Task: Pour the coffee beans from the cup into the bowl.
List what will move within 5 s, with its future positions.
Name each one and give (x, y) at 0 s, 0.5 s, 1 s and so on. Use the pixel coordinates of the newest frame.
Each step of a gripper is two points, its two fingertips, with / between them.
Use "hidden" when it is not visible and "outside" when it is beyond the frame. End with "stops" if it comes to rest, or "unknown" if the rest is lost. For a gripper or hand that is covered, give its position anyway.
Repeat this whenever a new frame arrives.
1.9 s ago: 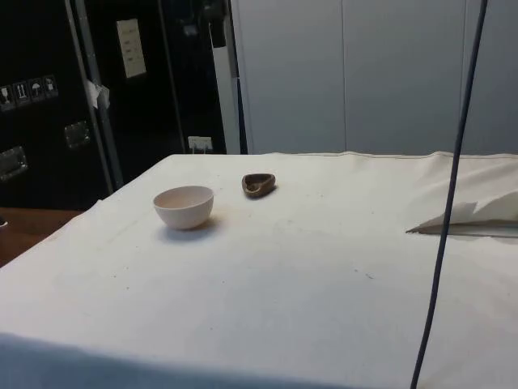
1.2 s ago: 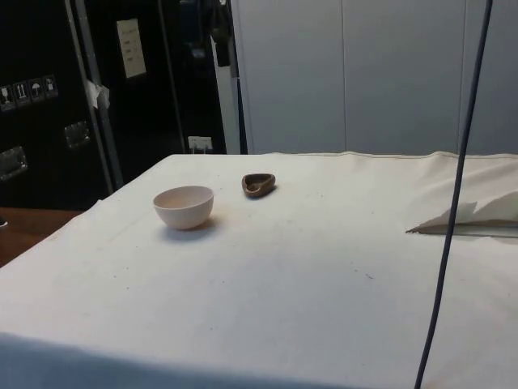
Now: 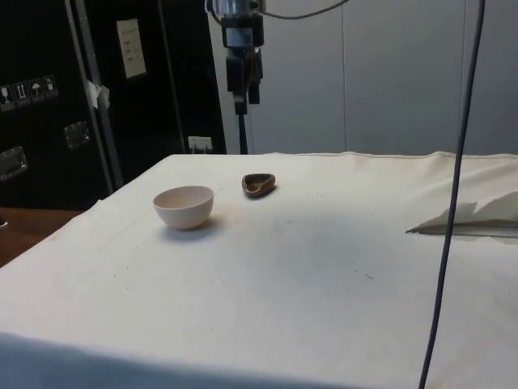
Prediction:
gripper: (241, 113)/(254, 103) (249, 128)/(261, 118) (253, 141)/(265, 129) (252, 151)/(265, 138) (253, 158)/(265, 144) (254, 161)/(266, 148) (255, 163)/(266, 152) (255, 167)/(266, 157) (257, 171)/(268, 162) (257, 176)/(269, 166) (257, 177)/(268, 168)

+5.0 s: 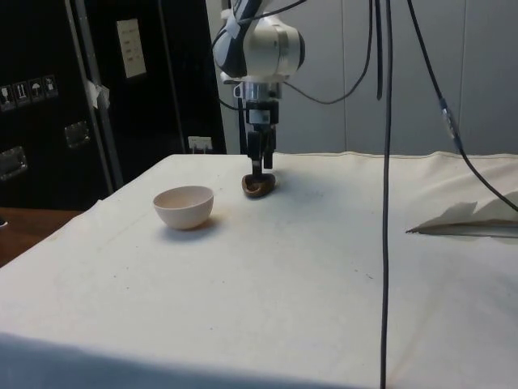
small brown cup: (258, 186) (258, 186) (258, 185) (259, 184) (259, 182) (256, 178) (249, 169) (243, 160) (237, 152) (231, 144) (226, 137)
gripper: (257, 177)/(268, 168) (257, 178)/(268, 169) (258, 178)/(267, 170) (259, 177)/(266, 171) (260, 176)/(265, 172) (258, 172)/(261, 169) (250, 163)/(254, 160) (244, 155)/(247, 152) (239, 146)/(242, 143) (232, 138)/(236, 134) (226, 130)/(229, 126)

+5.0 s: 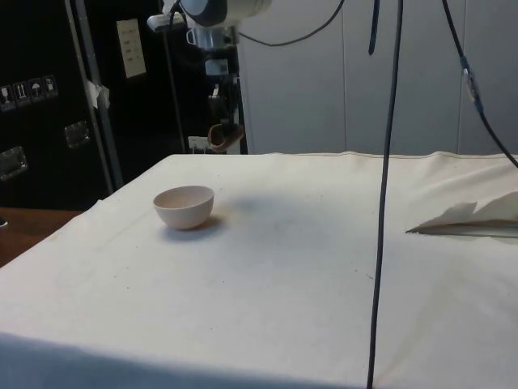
small brown cup: (226, 137) (219, 138) (210, 129) (205, 125) (198, 125) (191, 125) (187, 123) (183, 122) (180, 124) (180, 124) (179, 118)
gripper: (226, 130)/(229, 126) (220, 130)/(223, 127) (212, 121)/(215, 118) (206, 117)/(209, 114) (199, 115)/(203, 112) (193, 114)/(196, 111) (189, 112)/(192, 109) (184, 111)/(187, 108) (181, 113)/(185, 109) (180, 112)/(184, 109) (180, 106)/(183, 103)

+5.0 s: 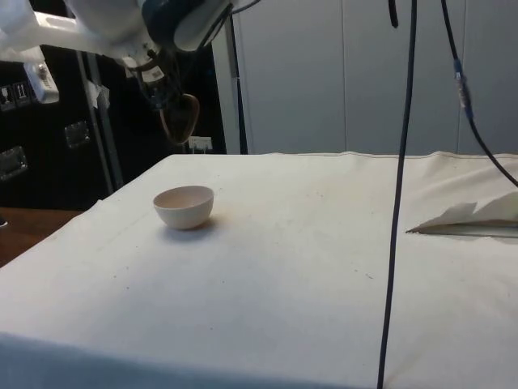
small brown cup: (179, 118) (178, 113) (177, 109) (172, 111) (172, 123) (170, 127) hidden hidden hidden hidden hidden
gripper: (180, 106)/(183, 103) (179, 102)/(182, 98) (178, 97)/(181, 94) (174, 100)/(177, 96) (175, 112)/(178, 109) (175, 116)/(178, 113) (175, 117)/(178, 114) (176, 118)/(178, 115) (177, 120)/(179, 116) (178, 123)/(180, 120) (179, 127)/(182, 123)

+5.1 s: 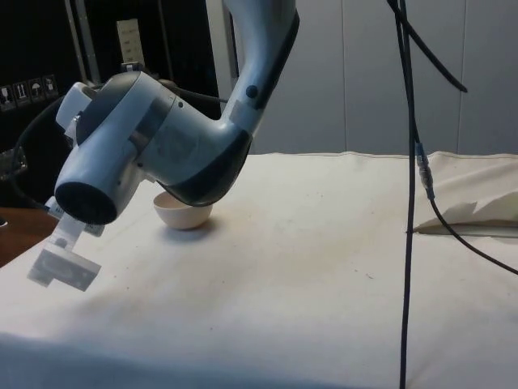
small brown cup: hidden hidden hidden hidden hidden hidden hidden hidden hidden (207, 109) (219, 114)
gripper: (180, 127)/(182, 124) (179, 126)/(181, 123) (178, 126)/(180, 122) (177, 124)/(179, 120) (176, 117)/(178, 114) (176, 110)/(178, 107) (177, 107)/(180, 104) (181, 103)/(184, 100) (190, 97)/(193, 94) (202, 98)/(206, 95) (219, 103)/(222, 100)

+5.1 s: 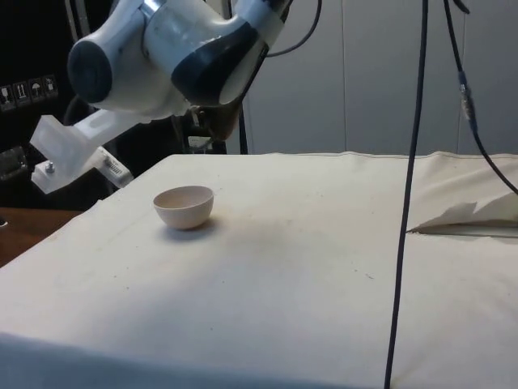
small brown cup: (223, 116) (238, 129) (252, 138) (254, 149) (259, 162) (261, 171) (262, 178) (263, 181) (262, 180) (257, 180) (253, 181)
gripper: (223, 105)/(226, 101) (238, 117)/(241, 113) (252, 126)/(255, 122) (254, 138)/(258, 135) (259, 151)/(262, 147) (261, 159)/(264, 156) (262, 167)/(266, 164) (263, 170)/(266, 166) (262, 169)/(265, 165) (258, 169)/(261, 166) (254, 170)/(257, 167)

